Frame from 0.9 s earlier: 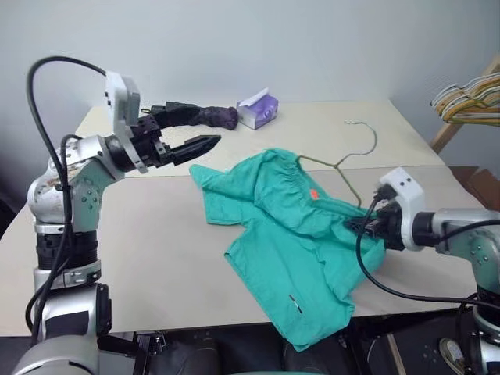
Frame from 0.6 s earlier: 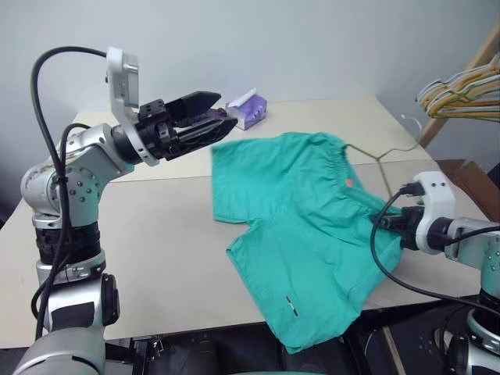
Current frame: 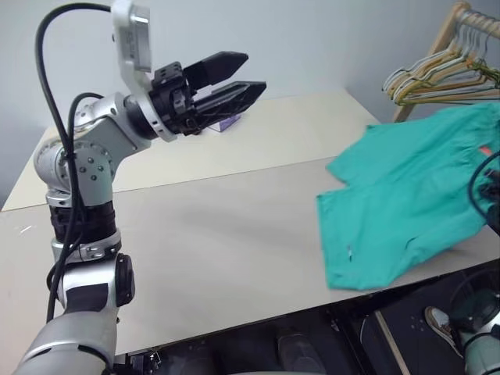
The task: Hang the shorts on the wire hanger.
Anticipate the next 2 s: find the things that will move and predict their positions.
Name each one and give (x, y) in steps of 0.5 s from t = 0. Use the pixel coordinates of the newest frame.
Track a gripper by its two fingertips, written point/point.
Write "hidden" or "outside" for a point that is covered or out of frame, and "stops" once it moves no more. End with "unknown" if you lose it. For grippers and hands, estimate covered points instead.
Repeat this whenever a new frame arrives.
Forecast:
teal shorts: (416, 195) (447, 199) (448, 210) (450, 217) (446, 218)
left gripper: (248, 56)/(266, 84) (243, 56)/(262, 85) (241, 58)/(261, 88) (241, 59)/(261, 91) (221, 101)/(242, 131)

